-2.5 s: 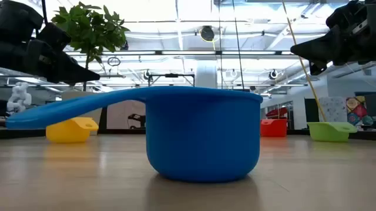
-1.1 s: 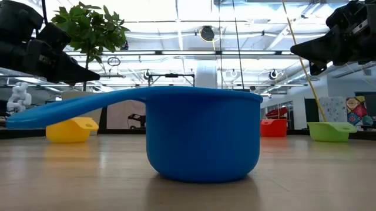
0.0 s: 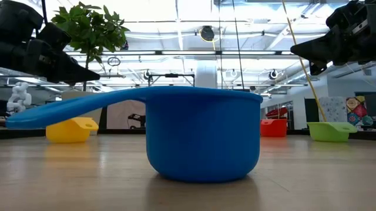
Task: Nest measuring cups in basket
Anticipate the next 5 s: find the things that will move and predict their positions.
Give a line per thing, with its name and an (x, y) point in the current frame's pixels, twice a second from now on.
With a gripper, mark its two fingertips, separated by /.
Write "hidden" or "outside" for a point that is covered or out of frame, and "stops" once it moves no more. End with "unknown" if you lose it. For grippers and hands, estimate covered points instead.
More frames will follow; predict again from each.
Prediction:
robot's left gripper: (100, 78)/(99, 78) (100, 78)/(99, 77) (99, 79)/(98, 78) (105, 13)/(105, 12) (100, 49)/(90, 46) (88, 61)/(62, 56) (79, 62)/(52, 56) (60, 93)/(29, 93) (64, 107)/(36, 109) (67, 119)/(44, 123) (66, 124)/(52, 126)
robot's right gripper: (293, 58)/(293, 58) (293, 50)/(293, 50) (293, 49)/(293, 49) outside outside outside outside/(234, 3) (238, 10)/(237, 15) stops

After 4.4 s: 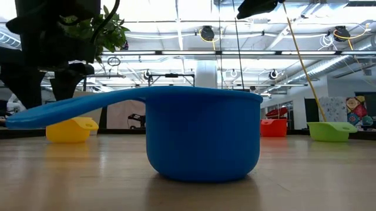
yellow measuring cup: (70, 130) (70, 130) (70, 128) (85, 115) (115, 107) (129, 116) (143, 124) (156, 128) (160, 129) stops
robot's left gripper: (65, 116)/(40, 120) (67, 123)/(50, 126) (50, 144)/(46, 144) (69, 127)/(68, 127) (104, 120)/(102, 121) (124, 119)/(123, 119) (138, 132)/(137, 132) (149, 131)/(146, 132) (159, 118)/(142, 123) (174, 66)/(163, 69) (181, 102)/(171, 107)
robot's right gripper: (238, 10)/(237, 16) (238, 10)/(237, 16) (239, 10)/(238, 16) (238, 10)/(237, 16) (239, 11)/(238, 17) (241, 11)/(239, 18) (255, 24)/(252, 30) (259, 21)/(255, 28) (264, 41)/(260, 47) (253, 57)/(252, 61) (263, 28)/(262, 36)

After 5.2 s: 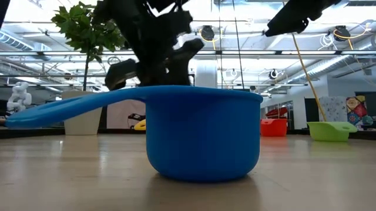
orange measuring cup: hidden hidden hidden hidden hidden hidden hidden (137, 137) (87, 136) (63, 132) (73, 127)
robot's left gripper: (191, 103)/(181, 108) (198, 101)/(188, 107) (205, 116)/(196, 121) (195, 119)/(185, 124) (196, 124)/(185, 128) (194, 137)/(187, 141) (168, 143)/(166, 144) (114, 147)/(112, 147) (57, 139)/(56, 139) (49, 133)/(47, 133) (63, 128)/(62, 128)
robot's right gripper: (268, 25)/(266, 33) (266, 30)/(264, 37) (266, 28)/(264, 36) (269, 28)/(265, 35) (269, 28)/(265, 35) (270, 39)/(267, 45) (269, 38)/(266, 44) (267, 34)/(265, 40) (268, 41)/(269, 44) (271, 64)/(274, 63) (267, 89)/(270, 86)

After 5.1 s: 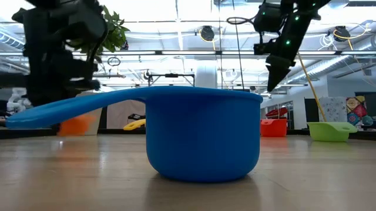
orange measuring cup: (75, 125) (70, 132) (71, 134) stops
red measuring cup: (273, 128) (273, 128) (273, 128) (273, 128) (273, 128) (273, 128) (275, 128) (278, 127) (260, 121) (243, 105) hidden
robot's left gripper: (58, 133)/(56, 134) (51, 139)/(47, 140) (54, 139)/(51, 139) (61, 137)/(43, 140) (61, 137)/(30, 142) (63, 136)/(29, 143) (61, 134)/(32, 140) (63, 127)/(36, 132) (67, 125)/(39, 132) (73, 124)/(50, 130) (74, 124)/(51, 130)
robot's right gripper: (267, 91)/(270, 88) (271, 108)/(275, 105) (281, 112)/(281, 109) (279, 112)/(278, 109) (275, 113)/(273, 110) (277, 122)/(274, 118) (279, 127)/(276, 124) (281, 125)/(281, 125) (262, 118)/(262, 118) (244, 103)/(244, 103) (227, 111)/(227, 111)

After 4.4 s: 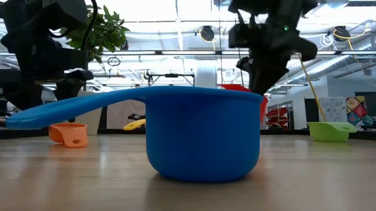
blue measuring cup: (183, 130) (183, 130) (183, 130) (183, 130) (183, 130) (183, 130) (183, 130) (183, 130) (183, 130) (183, 130) (202, 121)
robot's left gripper: (72, 124)/(47, 131) (73, 124)/(51, 130) (74, 123)/(52, 130) (75, 123)/(52, 130) (86, 100)/(65, 104) (79, 55)/(42, 47) (53, 27)/outside (64, 36)/outside (92, 37)/(22, 27) (98, 35)/(31, 25) (101, 36)/(37, 27)
robot's right gripper: (249, 103)/(249, 103) (230, 111)/(230, 111) (221, 115)/(221, 115) (222, 115)/(218, 114) (219, 70)/(211, 73) (255, 11)/(233, 32) (277, 40)/(245, 60) (301, 41)/(251, 65) (263, 74)/(226, 87) (268, 94)/(231, 103) (295, 158)/(252, 153)

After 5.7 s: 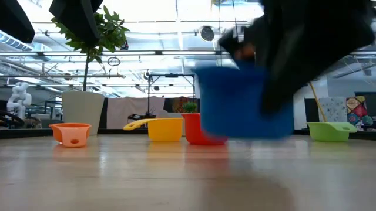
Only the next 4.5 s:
blue measuring cup: (244, 101) (214, 86) (200, 84) (202, 97) (205, 109) (209, 108) (203, 121) stops
robot's left gripper: (96, 43)/(34, 38) (100, 51)/(45, 49) (95, 57)/(40, 56) (95, 56)/(40, 55) (95, 55)/(40, 54) (95, 55)/(40, 54) (95, 55)/(40, 54) (98, 90)/(67, 104) (126, 96)/(110, 106) (129, 80)/(127, 84)
robot's right gripper: (258, 106)/(258, 106) (217, 75)/(217, 75) (207, 91)/(207, 91) (211, 104)/(211, 104) (214, 114)/(212, 114) (216, 112)/(208, 110) (205, 82)/(198, 81) (184, 88)/(179, 86) (190, 91)/(186, 88) (191, 96)/(194, 96)

